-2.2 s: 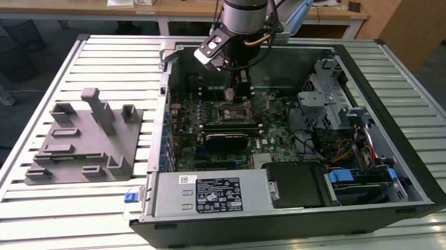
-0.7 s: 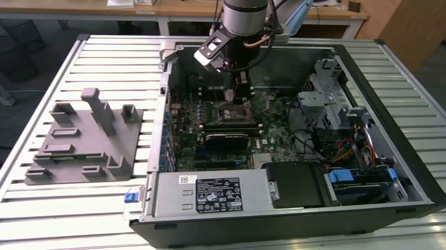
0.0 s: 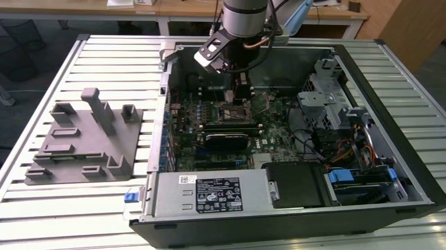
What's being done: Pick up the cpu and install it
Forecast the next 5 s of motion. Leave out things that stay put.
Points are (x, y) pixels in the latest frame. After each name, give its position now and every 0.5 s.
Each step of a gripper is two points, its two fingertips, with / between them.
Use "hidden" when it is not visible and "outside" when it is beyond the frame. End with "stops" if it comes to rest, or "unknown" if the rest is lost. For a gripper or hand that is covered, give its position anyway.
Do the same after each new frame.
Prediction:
CPU chip: (235, 96) (235, 97) (235, 98) (235, 99) (235, 100) (234, 102) (234, 103) (234, 104) stops
gripper: (236, 108)/(234, 95) (236, 109)/(234, 96) (236, 110)/(234, 97) (236, 111)/(233, 99) (236, 112)/(233, 100) (236, 113)/(233, 101) (235, 114)/(233, 102) (235, 115)/(233, 103) stops

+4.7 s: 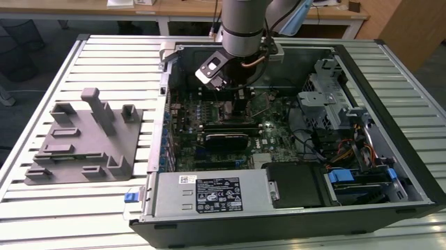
gripper: (235, 118)/(233, 106) (235, 119)/(233, 107) (235, 120)/(233, 107) (234, 120)/(233, 108) (234, 121)/(233, 109) (234, 121)/(232, 109) (234, 121)/(232, 109) (234, 122)/(232, 110) (234, 122)/(232, 110) (234, 116)/(231, 93) (234, 116)/(231, 93)

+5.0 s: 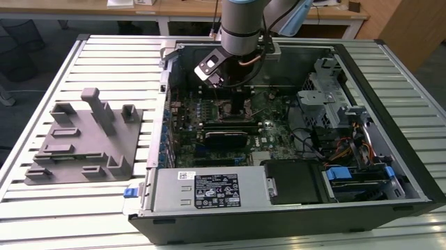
gripper: (234, 116)/(231, 93) (234, 116)/(231, 94) (234, 116)/(231, 95) (234, 116)/(231, 95) (233, 116)/(231, 96) (233, 116)/(231, 97) (233, 115)/(231, 98) (233, 115)/(231, 98) (233, 115)/(231, 98) (233, 115)/(232, 100) (233, 114)/(232, 103)

